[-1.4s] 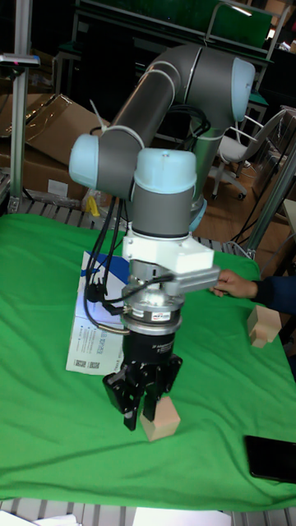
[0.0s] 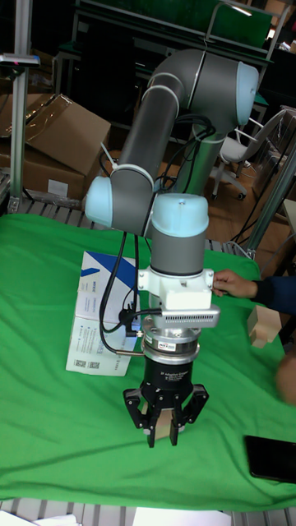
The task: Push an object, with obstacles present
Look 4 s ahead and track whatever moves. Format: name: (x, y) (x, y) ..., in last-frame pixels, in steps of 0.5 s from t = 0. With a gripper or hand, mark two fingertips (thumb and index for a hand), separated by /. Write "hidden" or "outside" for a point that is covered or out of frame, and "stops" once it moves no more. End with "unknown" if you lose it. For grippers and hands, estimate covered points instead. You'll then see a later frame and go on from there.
large wooden cube: (160, 418) (158, 406) (156, 391) (154, 379) (160, 372) (164, 368) stops
black two-finger gripper: (152, 447)/(174, 445) (150, 430)/(171, 429) (148, 410)/(167, 409) (146, 394)/(164, 394) (154, 386)/(171, 387) (159, 377)/(173, 378) (158, 365)/(170, 367) (146, 358)/(154, 359) (117, 356)/(120, 357)
human hand on the right: (290, 358)/(284, 363) (287, 360)/(281, 364) (283, 364)/(278, 366) (279, 367)/(275, 367) stops

